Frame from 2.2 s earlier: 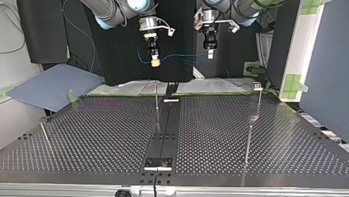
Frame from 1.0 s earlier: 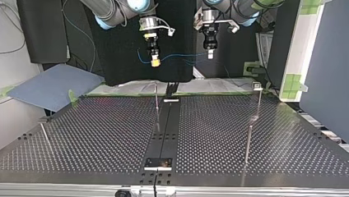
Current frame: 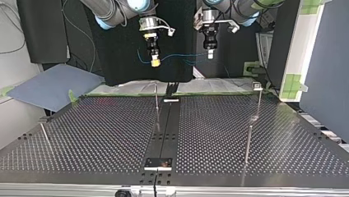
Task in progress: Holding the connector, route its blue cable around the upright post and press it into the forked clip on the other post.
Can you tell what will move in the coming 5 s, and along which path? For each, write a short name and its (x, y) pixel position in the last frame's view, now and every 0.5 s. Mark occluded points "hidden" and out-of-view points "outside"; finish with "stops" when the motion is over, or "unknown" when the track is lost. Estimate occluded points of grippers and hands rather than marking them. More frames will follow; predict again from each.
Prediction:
blue cable with connector: (190, 58) (190, 58) (190, 58) (190, 58) (190, 58) (190, 58) (190, 58) (193, 56) (196, 55) (194, 60) (192, 65)
robot's left gripper: (210, 57) (210, 57) (210, 57) (210, 57) (210, 57) (210, 57) (210, 57) (212, 56) (215, 56) (216, 58) (219, 66)
robot's right gripper: (156, 62) (156, 62) (156, 62) (156, 62) (156, 62) (156, 62) (156, 62) (157, 62) (165, 55) (160, 52) (153, 63)

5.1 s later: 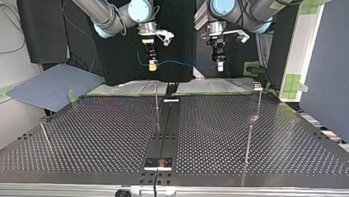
blue cable with connector: (192, 66) (193, 75) (196, 84) (202, 97) (212, 109) (219, 122) (226, 133) (225, 135) (222, 136) (219, 132) (215, 128)
robot's left gripper: (220, 69) (223, 77) (232, 83) (249, 97) (266, 115) (275, 133) (289, 150) (298, 151) (285, 147) (269, 142) (260, 139)
robot's right gripper: (154, 66) (157, 79) (156, 93) (157, 107) (164, 116) (165, 129) (163, 133) (166, 132) (162, 131) (162, 126) (160, 115)

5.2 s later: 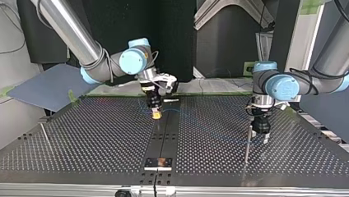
blue cable with connector: (213, 126) (208, 123) (202, 120) (199, 115) (200, 110) (201, 105) (201, 101) (201, 100) stops
robot's right gripper: (158, 112) (145, 107) (133, 100) (122, 89) (124, 73) (126, 57) (125, 56) (129, 62) (131, 54) (132, 52) (130, 57)

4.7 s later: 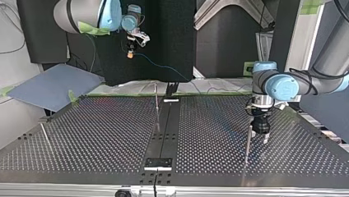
robot's left gripper: (260, 139) (258, 137) (254, 133) (251, 131) (259, 125) (265, 109) (273, 116) (282, 127) (259, 117) (256, 110) (263, 108)
robot's right gripper: (131, 54) (128, 59) (124, 69) (123, 77) (119, 83) (120, 79) (121, 76) stops

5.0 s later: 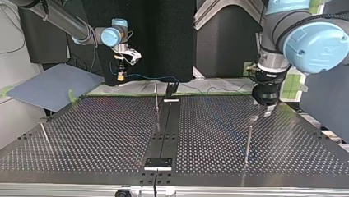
robot's left gripper: (263, 108) (262, 106) (261, 105) (261, 105) (259, 109) (239, 103) (223, 100) (222, 113) (225, 119) (228, 118) (228, 117)

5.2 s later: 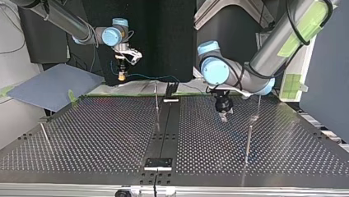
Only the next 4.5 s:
robot's left gripper: (227, 116) (231, 118) (224, 110) (213, 101) (213, 98) (215, 101) (207, 99) (202, 97) (205, 96) (203, 93)

